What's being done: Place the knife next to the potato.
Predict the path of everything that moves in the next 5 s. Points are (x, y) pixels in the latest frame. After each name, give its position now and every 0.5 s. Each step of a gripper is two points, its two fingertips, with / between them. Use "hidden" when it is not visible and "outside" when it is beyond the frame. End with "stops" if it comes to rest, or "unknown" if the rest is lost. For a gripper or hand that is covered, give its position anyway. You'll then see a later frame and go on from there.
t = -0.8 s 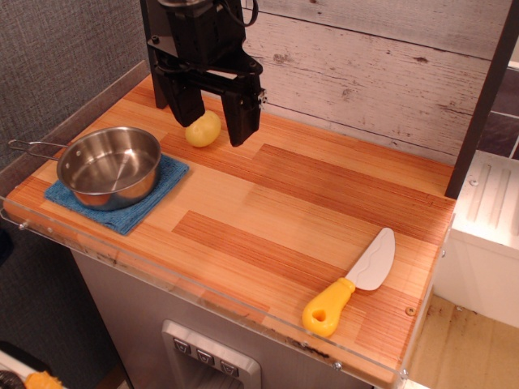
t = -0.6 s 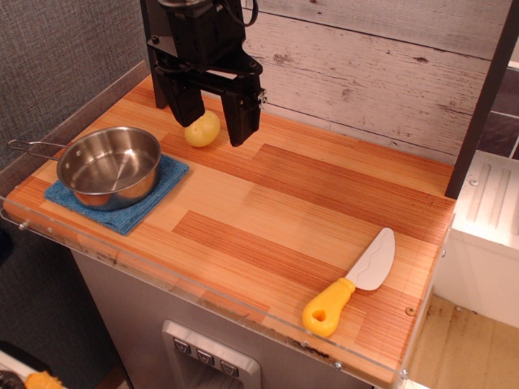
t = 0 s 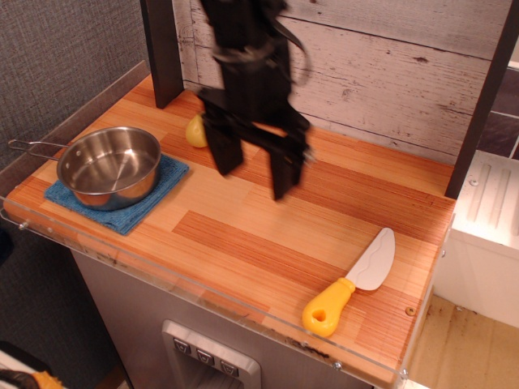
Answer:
yellow-handled toy knife: (351, 283) (351, 283) (361, 287) (363, 288) (340, 238) (312, 175) (285, 143) (260, 156) (255, 159) stops
black robot gripper: (228, 172)/(281, 197) (293, 262)/(354, 298) (321, 292)/(371, 327) (332, 296)/(362, 324) (314, 250)/(339, 270) (289, 192)/(314, 206) (264, 160)/(288, 170) (240, 166)/(263, 176) (234, 168)/(260, 178) (225, 155)/(264, 169) (213, 132)/(266, 149)

